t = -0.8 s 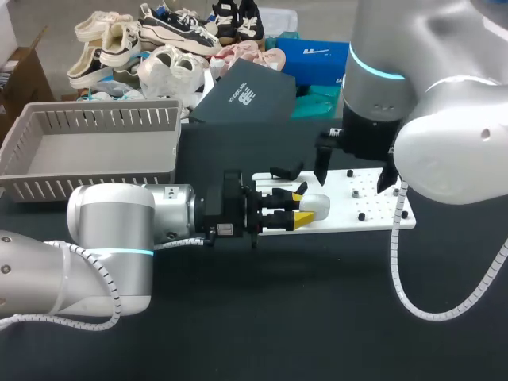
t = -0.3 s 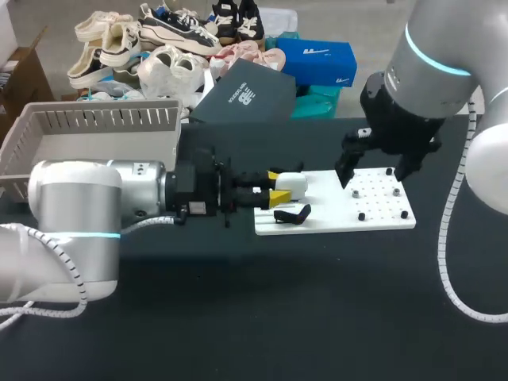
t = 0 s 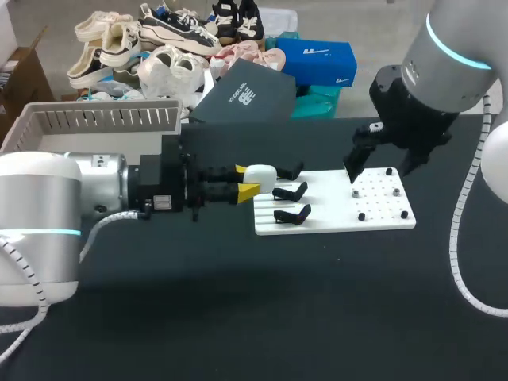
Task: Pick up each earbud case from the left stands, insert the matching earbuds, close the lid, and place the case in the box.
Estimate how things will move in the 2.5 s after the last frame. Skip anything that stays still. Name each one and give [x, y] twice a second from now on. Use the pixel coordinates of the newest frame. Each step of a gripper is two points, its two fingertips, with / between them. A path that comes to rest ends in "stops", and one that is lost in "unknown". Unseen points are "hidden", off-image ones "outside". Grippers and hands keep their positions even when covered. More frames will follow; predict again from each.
white earbud case: [260, 179] [183, 180] [118, 171] [115, 146] [119, 136] [128, 142]
robot's left gripper: [257, 178]/[259, 188] [180, 180]/[184, 188] [114, 173]/[120, 180] [112, 146]/[119, 152] [110, 137]/[118, 142] [124, 142]/[132, 146]

